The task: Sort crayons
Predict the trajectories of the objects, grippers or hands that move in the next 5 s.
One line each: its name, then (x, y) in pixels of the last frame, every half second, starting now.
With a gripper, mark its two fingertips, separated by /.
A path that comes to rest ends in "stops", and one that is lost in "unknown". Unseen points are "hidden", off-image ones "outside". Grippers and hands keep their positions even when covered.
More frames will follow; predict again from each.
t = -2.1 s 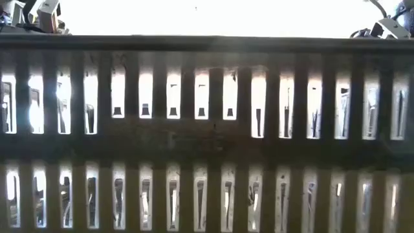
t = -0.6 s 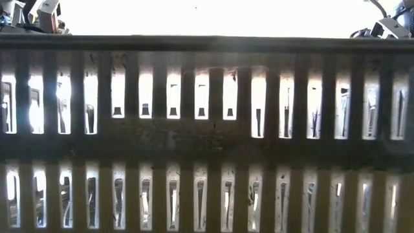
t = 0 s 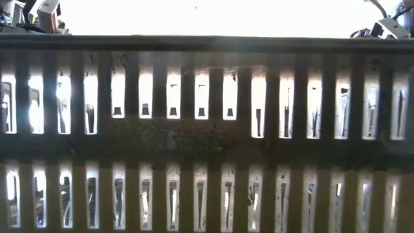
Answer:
right gripper: (357, 48)/(369, 52) (357, 48)/(369, 52) (357, 48)/(369, 52) (356, 48)/(367, 52) (348, 50)/(361, 54) (347, 50)/(360, 54) (333, 51)/(348, 55) (308, 59)/(330, 63) (300, 76)/(329, 79) (298, 91)/(325, 95) (297, 100)/(321, 102)

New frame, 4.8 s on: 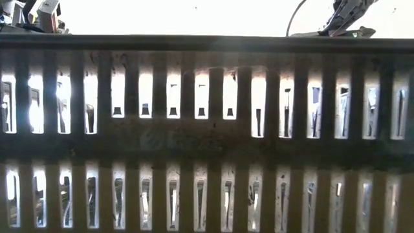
right gripper: (296, 97)/(323, 100) (298, 104)/(317, 106) (300, 104)/(313, 106) (300, 98)/(308, 100) (294, 55)/(302, 57) outside outside outside (329, 52)/(336, 54) (358, 67)/(366, 70) (363, 89)/(372, 91)

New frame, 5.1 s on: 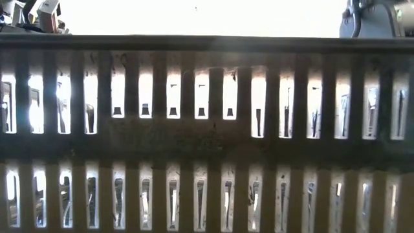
right gripper: (362, 94)/(371, 96) (368, 94)/(381, 96) (386, 68)/(401, 71) (398, 47)/(413, 50) outside outside outside outside (368, 39)/(380, 44) (310, 61)/(327, 69) (253, 84)/(274, 94)

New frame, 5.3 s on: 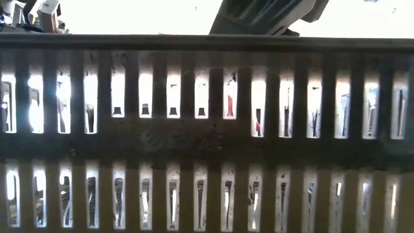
red marker crayon: (235, 111) (191, 195) (215, 192) stops
right gripper: (219, 97)/(242, 109) (282, 53)/(317, 50) (301, 29)/(349, 47) (362, 58)/(396, 63) (364, 66)/(397, 70) (365, 73)/(398, 76) outside outside outside outside outside

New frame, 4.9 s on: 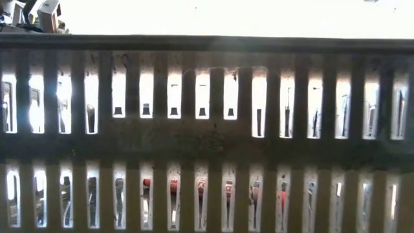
right gripper: outside outside (391, 74)/(408, 78) (371, 51)/(384, 55) outside outside outside outside outside outside outside

